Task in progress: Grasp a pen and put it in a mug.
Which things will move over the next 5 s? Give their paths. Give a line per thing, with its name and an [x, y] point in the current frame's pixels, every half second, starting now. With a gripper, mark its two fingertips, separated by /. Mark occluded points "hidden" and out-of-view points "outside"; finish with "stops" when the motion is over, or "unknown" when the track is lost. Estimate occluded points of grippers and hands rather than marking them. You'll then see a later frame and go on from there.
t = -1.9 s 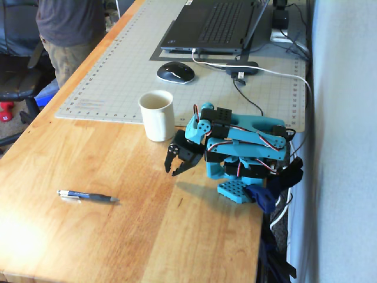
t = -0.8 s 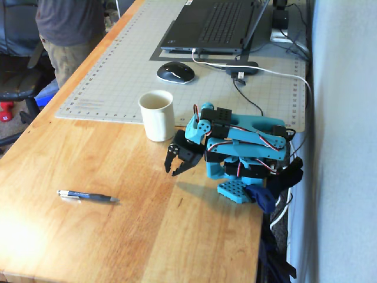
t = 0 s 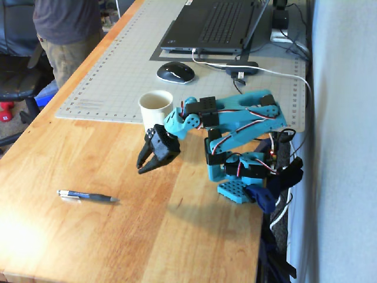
blue and gray pen: [87, 196] [87, 196] [87, 196] [87, 196] [87, 196] [87, 196] [87, 199] [87, 201] [84, 197] [73, 169] [77, 141]
gripper: [140, 173]/[139, 170] [114, 178]/[113, 165] [87, 187]/[93, 172] [66, 187]/[75, 172] [73, 191]/[83, 177] [78, 200]/[87, 185] [81, 203]/[90, 188] [82, 204]/[86, 197] [82, 204]/[83, 202] [67, 171]/[69, 169] [78, 143]/[77, 139]

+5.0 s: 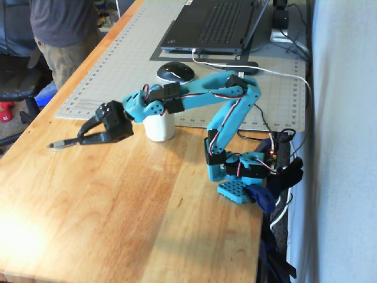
blue and gray pen: [77, 141] [90, 93] [111, 83] [133, 72] [154, 62] [158, 82] [160, 99] [151, 102] [148, 103] stops
gripper: [78, 143]/[77, 139] [86, 96]/[85, 94] [109, 56]/[107, 56] [129, 48]/[127, 49] [153, 65]/[151, 66] [160, 86]/[157, 87] [161, 91]/[151, 97] [152, 84]/[139, 87] [125, 111]/[119, 102] [118, 129]/[116, 126] [140, 149]/[138, 146]

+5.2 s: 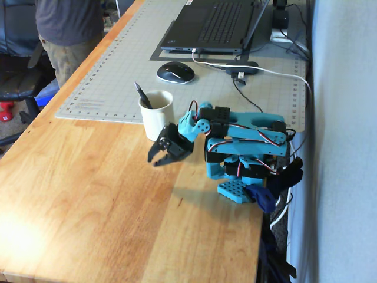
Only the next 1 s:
gripper: [152, 165]/[149, 163] [170, 175]/[167, 174] [172, 176]/[169, 175]

